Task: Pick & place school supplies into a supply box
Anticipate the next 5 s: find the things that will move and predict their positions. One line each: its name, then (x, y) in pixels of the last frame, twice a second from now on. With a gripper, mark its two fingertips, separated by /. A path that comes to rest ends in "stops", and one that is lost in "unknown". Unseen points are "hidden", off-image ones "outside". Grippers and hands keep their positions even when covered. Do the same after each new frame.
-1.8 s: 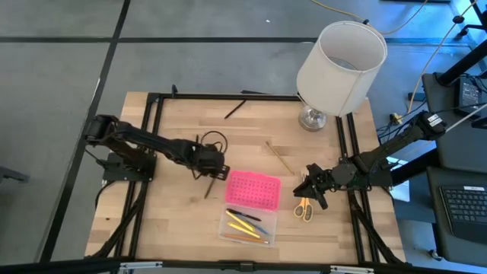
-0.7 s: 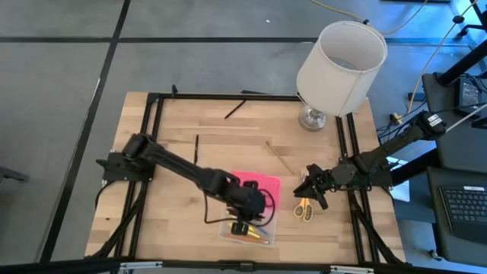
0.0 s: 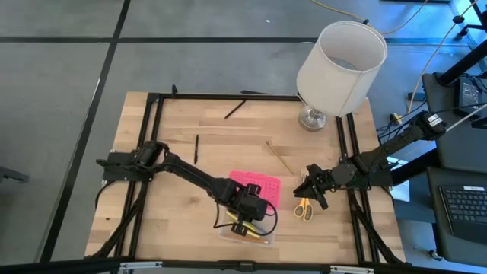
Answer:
robot's left gripper: (256, 213)/(256, 215) (257, 210)/(256, 212) (257, 209)/(256, 212) (256, 209)/(254, 213) (237, 168)/(238, 173) (235, 154)/(238, 160) (221, 148)/(228, 156) (190, 149)/(200, 152) (192, 152)/(201, 154) (192, 154)/(201, 156) (192, 156)/(200, 158)

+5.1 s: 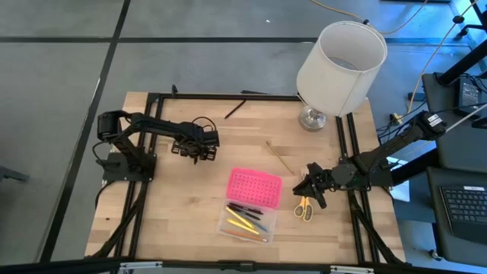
black pen: (196, 149) (196, 149) (196, 149) (196, 149) (205, 154) (225, 166) (246, 177) (248, 198) (246, 207) stops
robot's left gripper: (192, 156)/(200, 158) (192, 158)/(200, 159) (193, 160)/(199, 161) (193, 160)/(198, 161) (195, 159)/(196, 159) (208, 160)/(209, 160) (235, 175)/(235, 178) (239, 203)/(238, 205) (234, 208)/(234, 210) (237, 202)/(236, 204) (238, 204)/(237, 206)

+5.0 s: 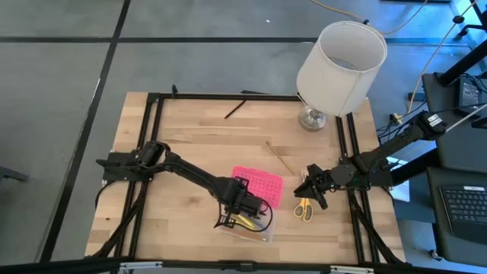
robot's left gripper: (238, 204)/(237, 206) (239, 203)/(238, 205) (237, 205)/(237, 207) (237, 206)/(235, 210) (234, 203)/(232, 209) (238, 187)/(237, 193) (229, 157)/(229, 163) (223, 158)/(223, 163) stops
robot's right gripper: (295, 196)/(294, 193) (295, 196)/(294, 193) (295, 196)/(294, 193) (295, 196)/(294, 193) (295, 196)/(294, 193) (294, 196)/(294, 193) (294, 196)/(293, 193) (291, 188)/(291, 182) (285, 172)/(288, 164) (271, 156)/(277, 150) (264, 147)/(270, 141)

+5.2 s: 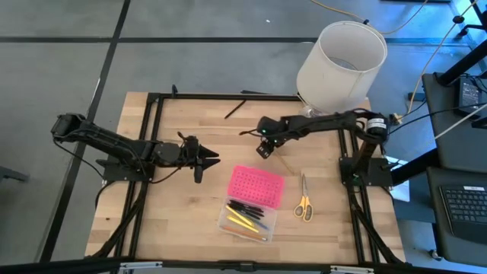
robot's left gripper: (220, 156)/(221, 160) (220, 156)/(221, 160) (220, 156)/(221, 160) (220, 156)/(221, 160) (220, 156)/(221, 160) (220, 156)/(221, 160) (220, 156)/(221, 160) (224, 160)/(224, 165) (252, 170)/(251, 176) (252, 176)/(251, 182) (249, 176)/(249, 182)

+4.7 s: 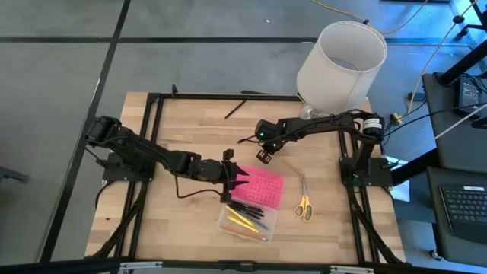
yellow wooden pencil: (287, 161) (284, 151) (275, 165) (269, 182) (262, 199) (256, 214) (253, 220) (250, 226) (247, 231) stops
robot's left gripper: (249, 176)/(249, 181) (248, 177)/(248, 182) (212, 170)/(213, 175) (206, 172)/(206, 176) (205, 177)/(205, 181) (205, 177)/(205, 181) (205, 176)/(205, 180) (205, 176)/(205, 180) (206, 177)/(206, 181) (206, 175)/(206, 179) (214, 158)/(216, 167)
robot's right gripper: (265, 151)/(265, 151) (260, 143)/(260, 143) (249, 158)/(249, 158) (228, 192)/(228, 191) (226, 199)/(227, 199) (227, 204)/(228, 204) (229, 208)/(230, 208) (230, 210)/(231, 209) (231, 213)/(233, 209) (258, 212)/(259, 207) (284, 200)/(284, 196)

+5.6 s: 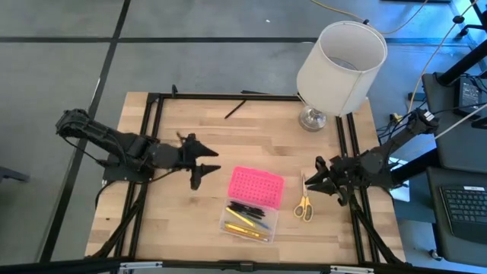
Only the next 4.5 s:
robot's left gripper: (219, 155)/(221, 166) (232, 113)/(237, 119) (240, 86)/(247, 91) (239, 91)/(246, 95) (241, 92)/(247, 96) (240, 95)/(245, 99) (240, 96)/(245, 99) (239, 100)/(244, 103) (239, 103)/(244, 106) (236, 105)/(241, 109)
robot's right gripper: (308, 188)/(305, 184) (309, 181)/(307, 176) (308, 174)/(307, 170) (308, 170)/(306, 166) stops

